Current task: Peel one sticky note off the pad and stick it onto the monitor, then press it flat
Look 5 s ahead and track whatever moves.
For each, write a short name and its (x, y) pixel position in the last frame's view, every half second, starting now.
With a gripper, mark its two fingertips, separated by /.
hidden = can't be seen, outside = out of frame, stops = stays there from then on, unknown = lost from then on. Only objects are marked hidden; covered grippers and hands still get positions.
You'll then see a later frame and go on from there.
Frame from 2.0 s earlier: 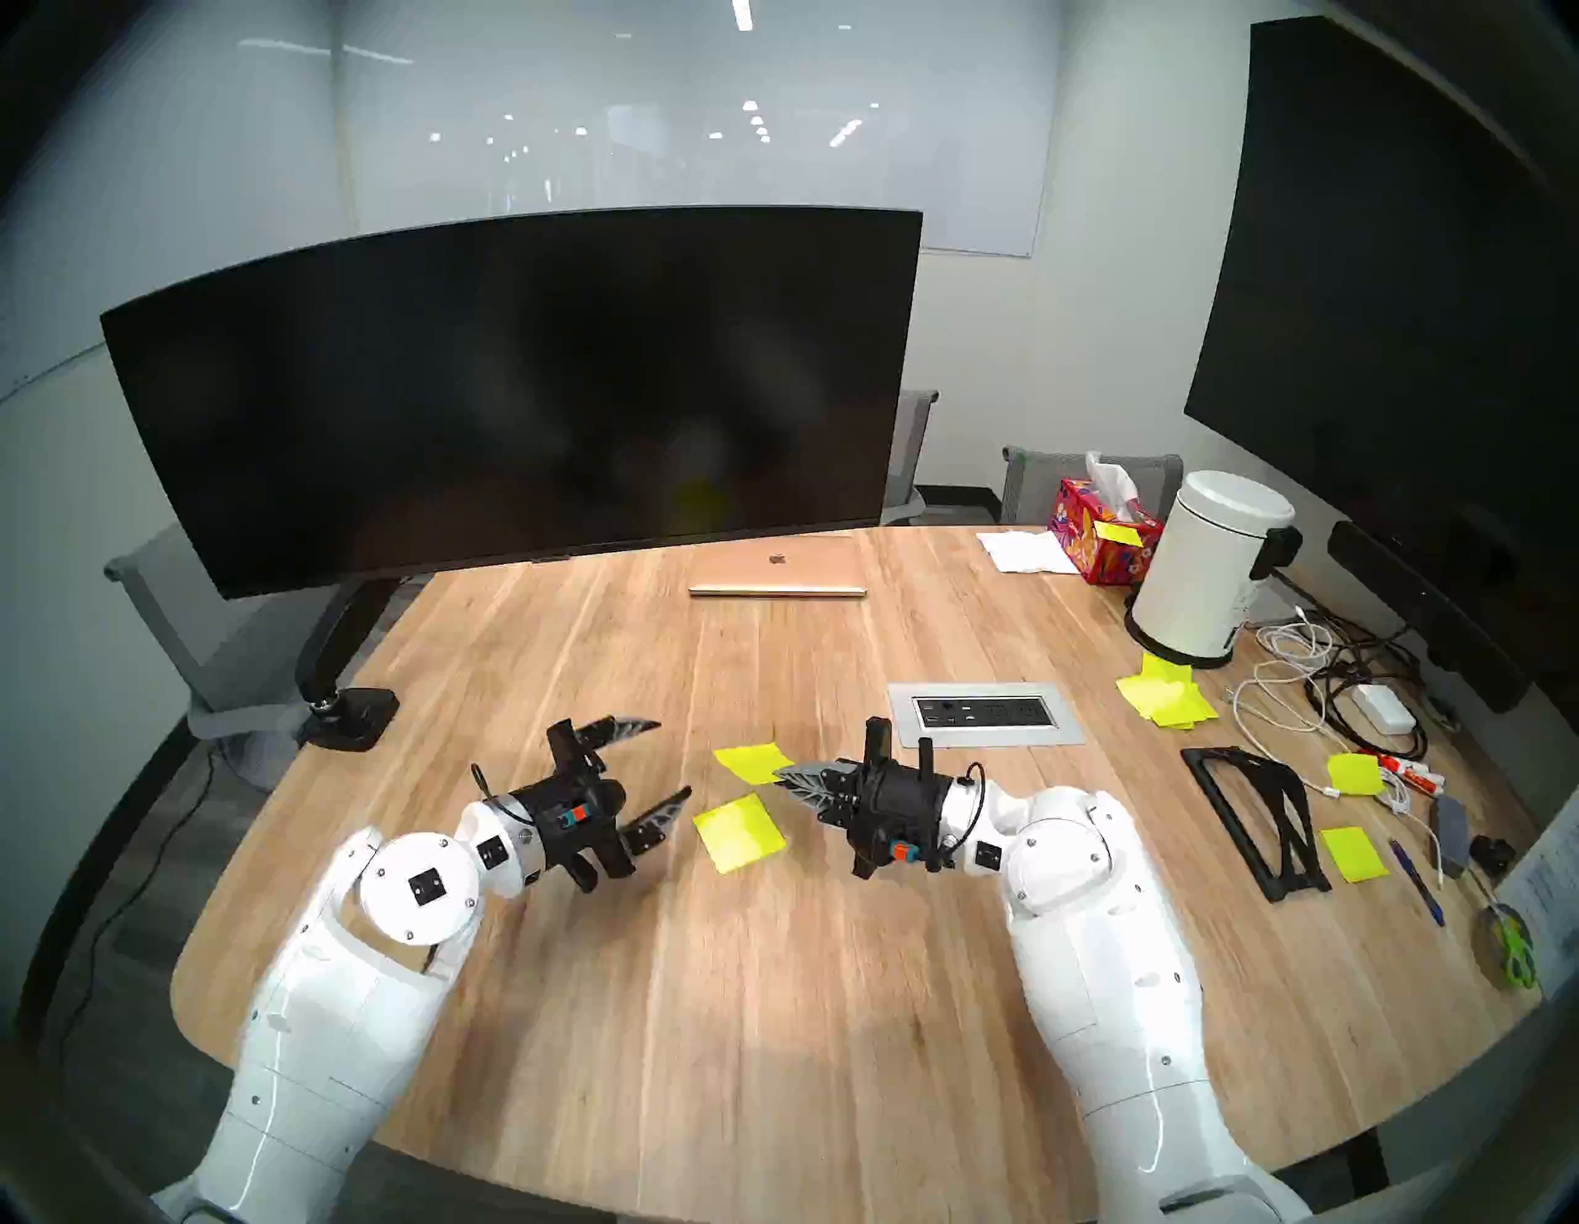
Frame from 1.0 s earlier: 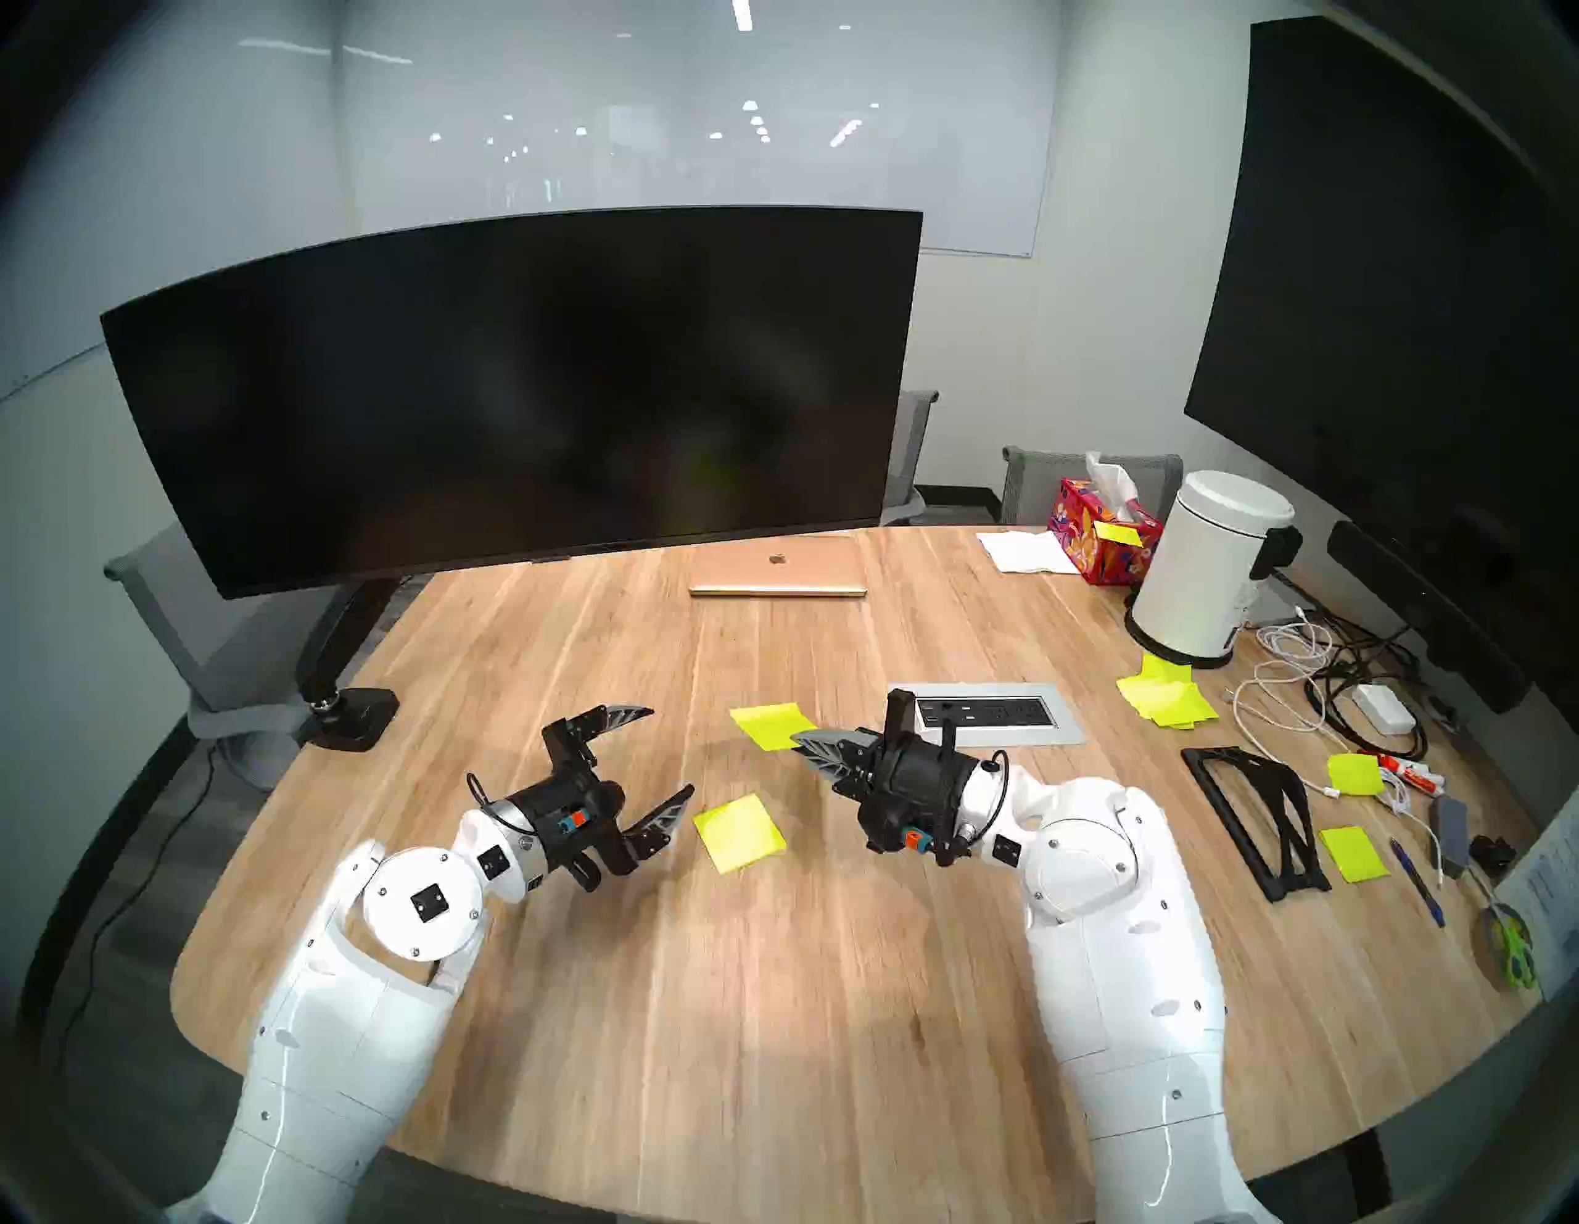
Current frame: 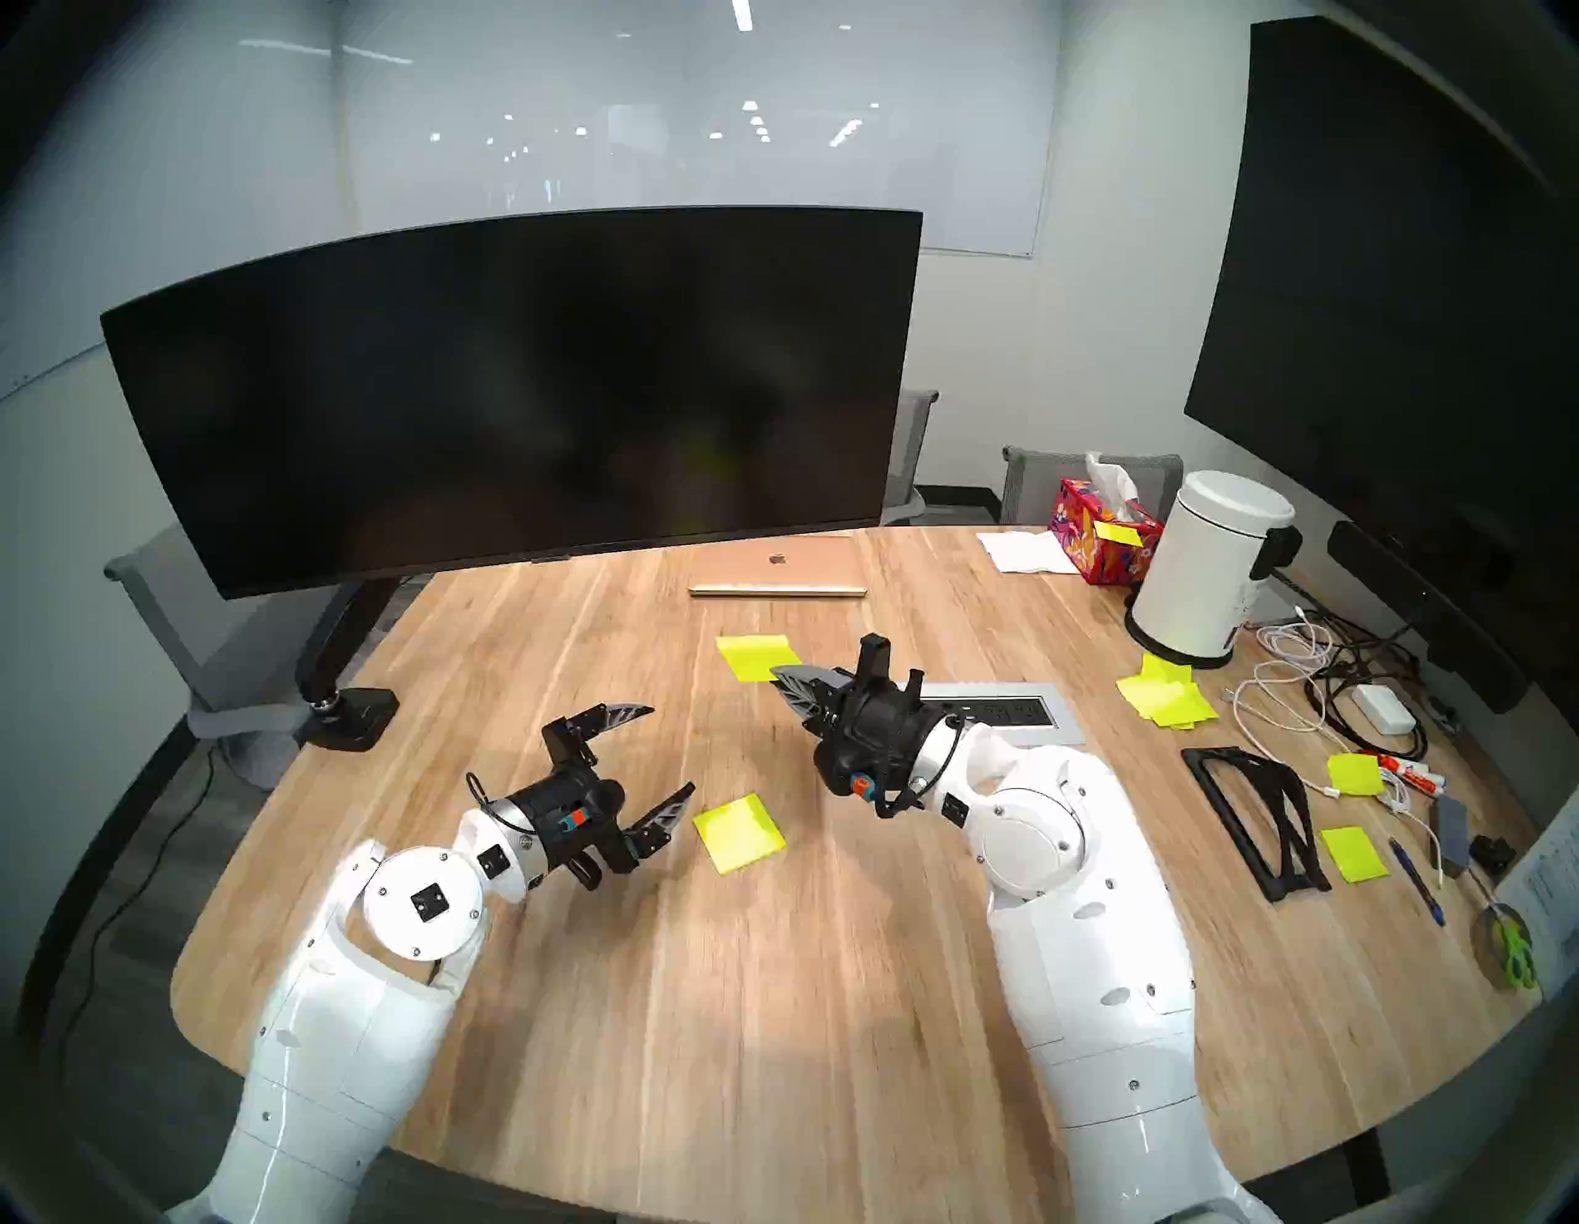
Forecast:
yellow sticky note: (760, 656) (766, 613) (761, 583) (763, 551) (791, 530) (796, 511) (792, 489) (789, 468) (788, 454) (787, 440) (783, 433)
robot's right gripper: (774, 667)/(774, 670) (782, 625)/(781, 627) (768, 594)/(768, 596) (776, 561)/(776, 563) (802, 541)/(802, 543) (805, 525)/(805, 527) (799, 500)/(799, 502) (798, 476)/(798, 479) (797, 457)/(797, 460) (794, 448)/(794, 451) (792, 440)/(792, 442)

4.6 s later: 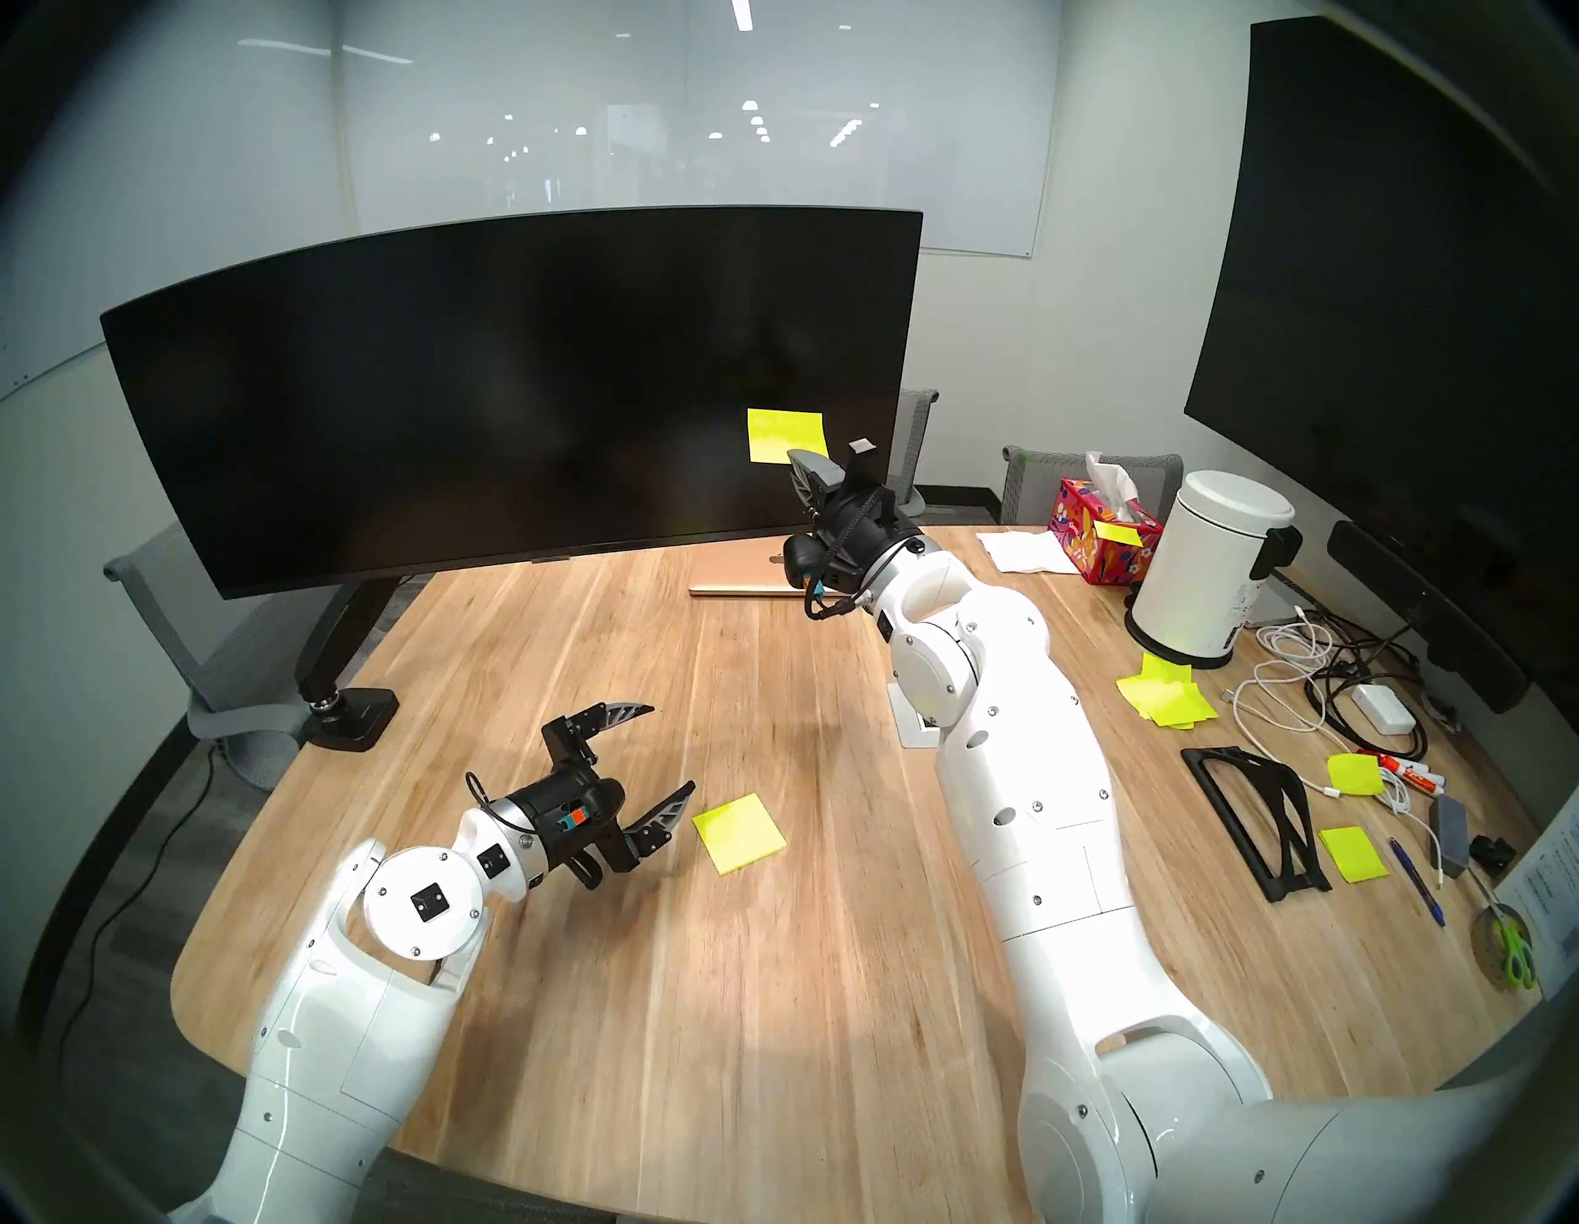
robot's right gripper: (793, 446)/(793, 449) (792, 437)/(792, 439) (786, 426)/(786, 428) (779, 429)/(779, 432) (775, 431)/(775, 433) (774, 438)/(774, 441) stops

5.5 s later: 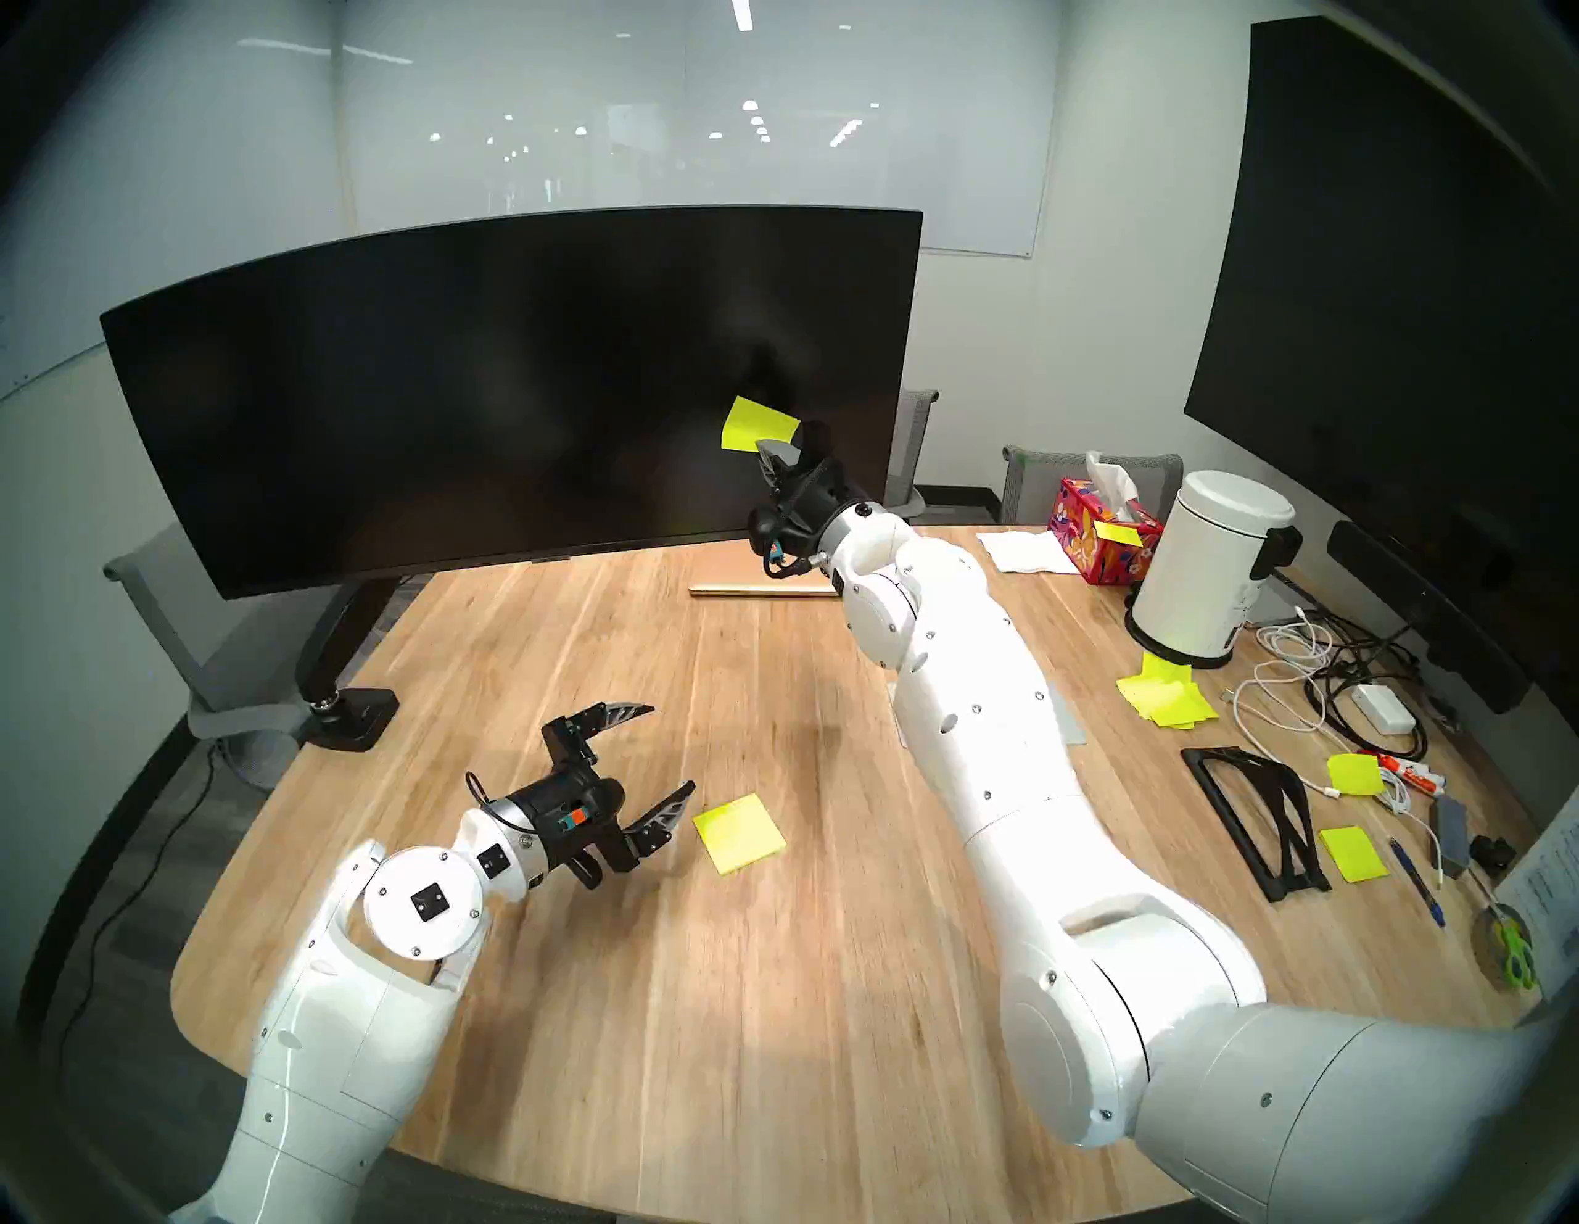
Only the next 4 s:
robot's right gripper: (760, 436)/(760, 438) (752, 414)/(753, 479) (765, 429)/(763, 497) (779, 481)/(776, 551) (777, 524)/(771, 598) (779, 543)/(764, 619) (796, 562)/(781, 640) stops

